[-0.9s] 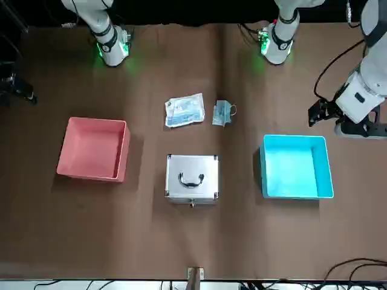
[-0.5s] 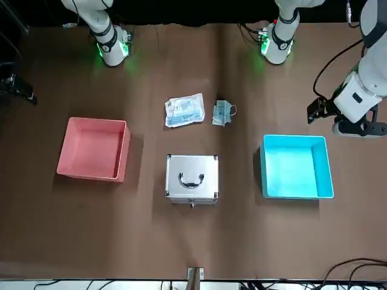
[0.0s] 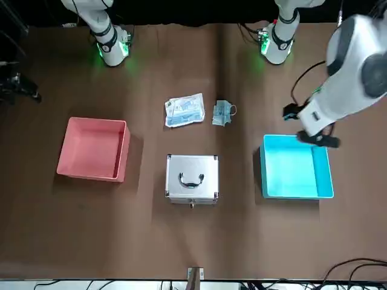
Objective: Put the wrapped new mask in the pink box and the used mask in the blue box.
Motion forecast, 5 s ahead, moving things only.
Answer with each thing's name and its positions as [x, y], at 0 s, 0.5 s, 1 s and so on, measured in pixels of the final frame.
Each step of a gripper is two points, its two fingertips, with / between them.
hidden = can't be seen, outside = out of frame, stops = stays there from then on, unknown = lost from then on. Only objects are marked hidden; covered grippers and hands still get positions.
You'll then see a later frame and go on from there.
wrapped mask packet: [184, 110] [184, 110] [184, 110] [184, 110] [185, 110] [186, 110] [185, 110] [171, 113] [130, 120] [91, 135] [96, 143]
folded blue face mask: [223, 113] [223, 113] [223, 113] [223, 113] [229, 118] [234, 122] [247, 131] [279, 155] [287, 172] [282, 169] [283, 169]
left gripper: [41, 97]/[39, 101] [79, 104]/[78, 107] [118, 110]/[117, 114] [155, 116]/[154, 119] [163, 113]/[163, 116] [172, 110]/[171, 113] [177, 108]/[176, 112] [162, 111]/[161, 116] [117, 113]/[115, 120] [78, 126]/[77, 129] [82, 135]/[81, 138]
right gripper: [284, 116]/[285, 120] [261, 112]/[262, 117] [237, 109]/[238, 114] [215, 106]/[217, 111] [222, 110]/[223, 115] [228, 115]/[230, 118] [242, 122]/[243, 125] [276, 141]/[277, 144] [287, 159]/[288, 162] [289, 164]/[290, 169] [309, 158]/[310, 163]

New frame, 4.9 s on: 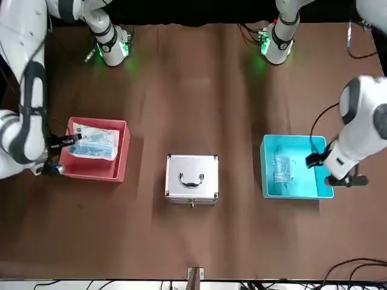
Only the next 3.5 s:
wrapped mask packet: [94, 142] [99, 145] [102, 148] stops
left gripper: [81, 135]/[80, 138] [85, 134]/[84, 138] [82, 140]/[81, 144] [71, 138]/[71, 142] [60, 128]/[60, 131] [50, 120]/[49, 124] [42, 114]/[41, 118] [37, 104]/[35, 108]
right gripper: [307, 163]/[308, 168] [313, 144]/[314, 149] [322, 118]/[322, 123] [324, 120]/[325, 123] [325, 118]/[325, 122] stops

